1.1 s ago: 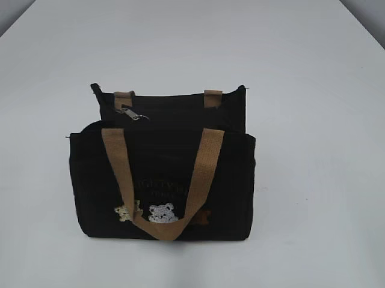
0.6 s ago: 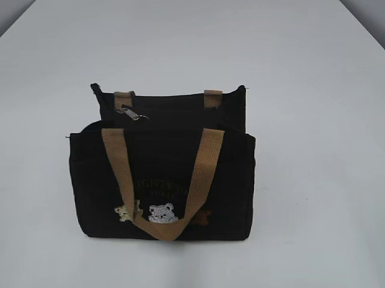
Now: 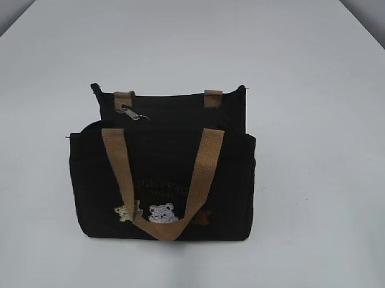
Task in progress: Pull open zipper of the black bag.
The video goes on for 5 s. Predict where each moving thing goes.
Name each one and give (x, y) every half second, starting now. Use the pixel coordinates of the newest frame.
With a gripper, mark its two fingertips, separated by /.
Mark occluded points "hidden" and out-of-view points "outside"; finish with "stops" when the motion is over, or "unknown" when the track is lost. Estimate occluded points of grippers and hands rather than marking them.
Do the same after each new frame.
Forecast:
metal zipper pull with ring: (134, 114) (134, 114) (134, 114) (133, 114) (132, 115) (130, 115) (127, 115) (125, 115) (173, 113) (227, 111) (282, 108)
robot's left gripper: outside outside (38, 115)/(56, 97) (103, 129)/(118, 120) (113, 122)/(113, 122) (107, 113)/(107, 113) stops
robot's right gripper: outside outside (381, 117)/outside (218, 96)/(237, 72) (145, 93)/(159, 73) (137, 118)/(147, 100) (130, 105)/(140, 89) (134, 131)/(141, 118) (142, 122)/(142, 122) (206, 99)/(206, 99) (295, 101)/(295, 101)

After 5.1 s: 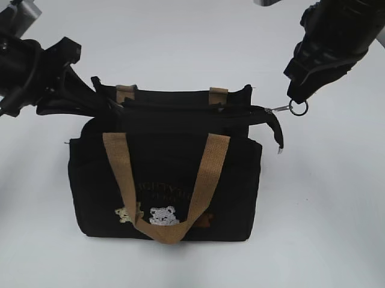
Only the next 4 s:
robot's left gripper: (108, 111)/(108, 111) (94, 109)/(105, 104) outside outside stops
robot's right gripper: (298, 100)/(298, 100) (298, 93)/(323, 80) outside outside stops

